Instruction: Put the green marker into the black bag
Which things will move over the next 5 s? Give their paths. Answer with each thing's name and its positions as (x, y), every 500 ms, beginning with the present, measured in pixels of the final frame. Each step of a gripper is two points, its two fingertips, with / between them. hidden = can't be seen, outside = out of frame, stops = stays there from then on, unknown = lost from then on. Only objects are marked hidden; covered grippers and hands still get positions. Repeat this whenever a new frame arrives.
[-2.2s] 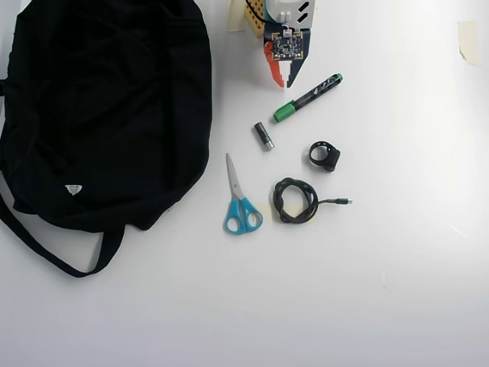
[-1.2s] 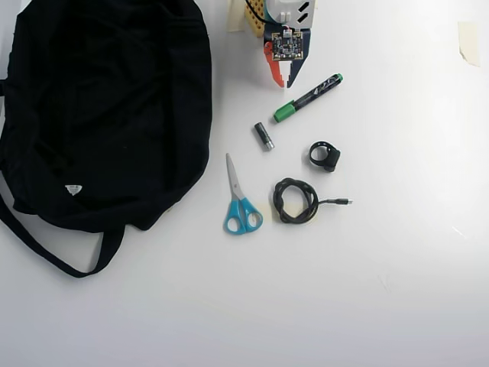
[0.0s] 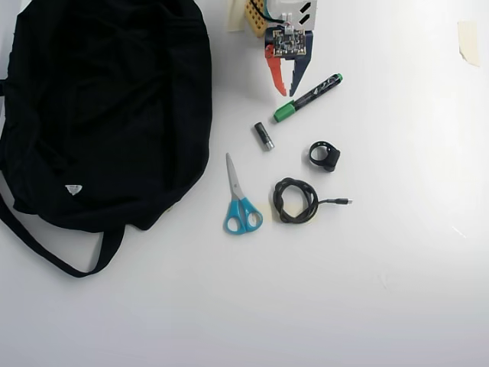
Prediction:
gripper: (296, 101)/(296, 101) (317, 140)/(317, 140) (332, 200)/(332, 200) (326, 211)/(326, 211) (326, 204)/(326, 204) (307, 149)/(307, 149) (294, 125)/(294, 125) (293, 86)/(293, 86) (323, 74)/(310, 78) (330, 83)/(310, 91) (332, 93)/(305, 103)

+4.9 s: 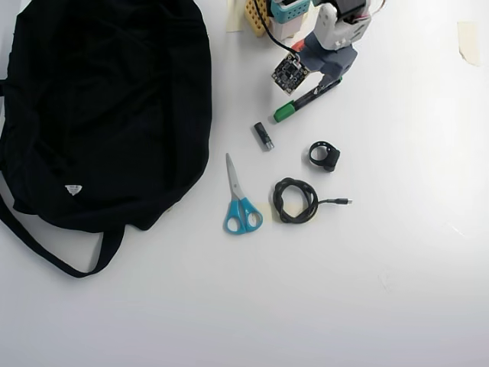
green-capped marker: (308, 98) (308, 98) (308, 98) (308, 98) (316, 107) (320, 110) (320, 104) (330, 102) (273, 95) (186, 77) (120, 66)
gripper: (329, 88)/(302, 98) (334, 105)/(308, 114) (331, 112)/(305, 122) (329, 111)/(303, 121) (325, 112)/(319, 114) (325, 112)/(320, 114) (329, 105)/(324, 107) (335, 108)/(330, 110) (281, 111)/(275, 112) (215, 97)/(209, 96) (129, 87)/(124, 84)

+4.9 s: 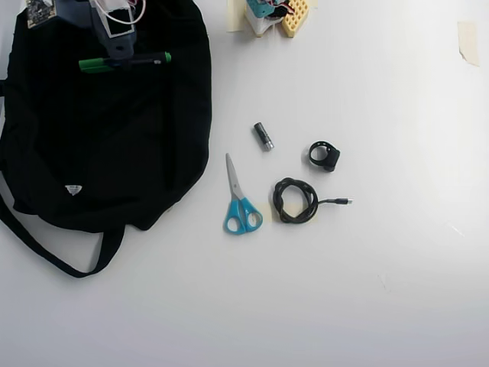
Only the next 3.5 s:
green-capped marker: (125, 62) (112, 75) stops
gripper: (150, 94)/(145, 92) (160, 82)/(143, 75) (292, 90)/(292, 91) (299, 88)/(298, 88) (291, 92)/(291, 92) (288, 88)/(288, 88) stops

